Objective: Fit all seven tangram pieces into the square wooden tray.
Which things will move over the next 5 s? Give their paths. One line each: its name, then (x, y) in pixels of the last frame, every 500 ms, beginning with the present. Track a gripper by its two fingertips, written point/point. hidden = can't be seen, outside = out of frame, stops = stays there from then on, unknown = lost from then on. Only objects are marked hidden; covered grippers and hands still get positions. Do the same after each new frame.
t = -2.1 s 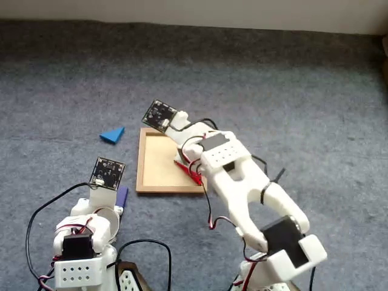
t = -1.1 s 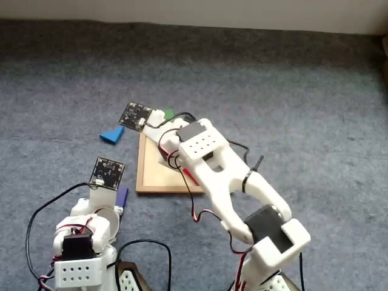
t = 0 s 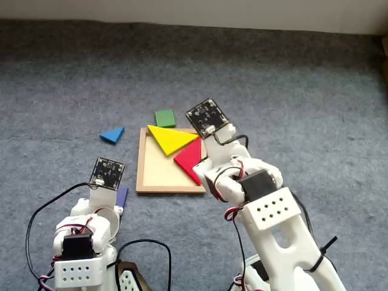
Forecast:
right gripper: (212, 171)/(222, 162) (216, 171)/(226, 165) (217, 171)/(227, 165) (218, 172)/(227, 166) (218, 173)/(227, 167) (209, 185)/(220, 178) (208, 184)/(219, 177) (194, 162)/(204, 157) (177, 147)/(186, 142) (173, 143)/(181, 140) (182, 150)/(189, 146)

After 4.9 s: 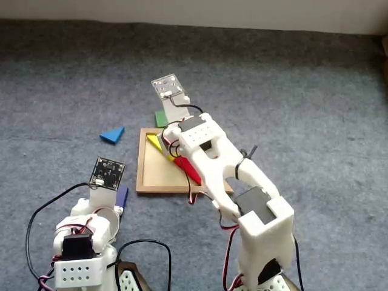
orange parallelogram: hidden hidden (227, 157) (225, 158) (220, 152) (196, 152) hidden (187, 162) hidden hidden hidden
right gripper: (176, 149)/(184, 145) (203, 154)/(212, 150) (211, 161)/(230, 155) (215, 156)/(231, 152) (212, 151)/(227, 147) (188, 156)/(202, 149) (182, 163)/(195, 155) (179, 165)/(192, 156) (176, 167)/(189, 158) (163, 171)/(176, 163) (158, 174)/(174, 165)

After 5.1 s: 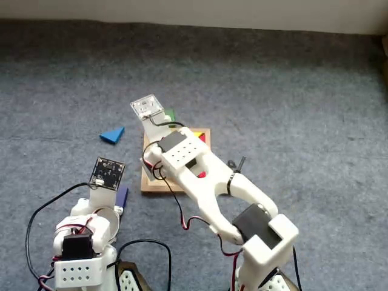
orange parallelogram: hidden (166, 162) (166, 162) (158, 155) hidden (157, 151) stops
right gripper: (158, 175)/(174, 165) (167, 181)/(181, 173) (170, 181)/(181, 173) (162, 171)/(171, 165) (158, 158)/(167, 153) (180, 146)/(189, 142) (203, 155)/(215, 151) (214, 191)/(230, 179) (215, 193)/(231, 180) stops

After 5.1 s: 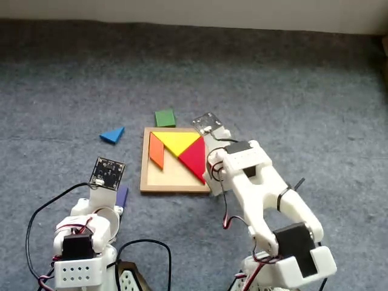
right gripper: (218, 193)/(232, 182) (221, 191)/(232, 184) (220, 196)/(233, 187) (217, 195)/(231, 186) (214, 193)/(229, 186) (213, 187)/(229, 183) (214, 182)/(229, 179) (216, 182)/(229, 178) (215, 186)/(230, 181) (212, 191)/(228, 184) (210, 193)/(226, 184)

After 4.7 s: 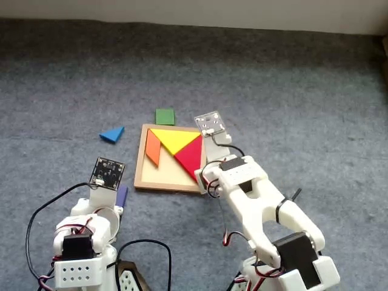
right gripper: (209, 193)/(226, 185) (210, 193)/(226, 184) (211, 199)/(227, 189) (207, 212)/(223, 199) (208, 210)/(223, 199) (211, 219)/(225, 205) (213, 225)/(227, 210) (213, 225)/(227, 210) (213, 225)/(227, 210) (209, 221)/(224, 206) (204, 216)/(220, 201)

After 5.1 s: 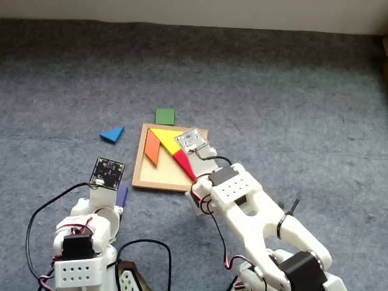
right gripper: (202, 215)/(219, 200) (202, 216)/(218, 201) (204, 215)/(218, 202) (204, 206)/(216, 198) (196, 193)/(209, 188) (184, 183)/(198, 180) (181, 176)/(195, 176) (180, 172)/(194, 175) (180, 168)/(192, 174) (178, 166)/(190, 173) (174, 167)/(187, 173)

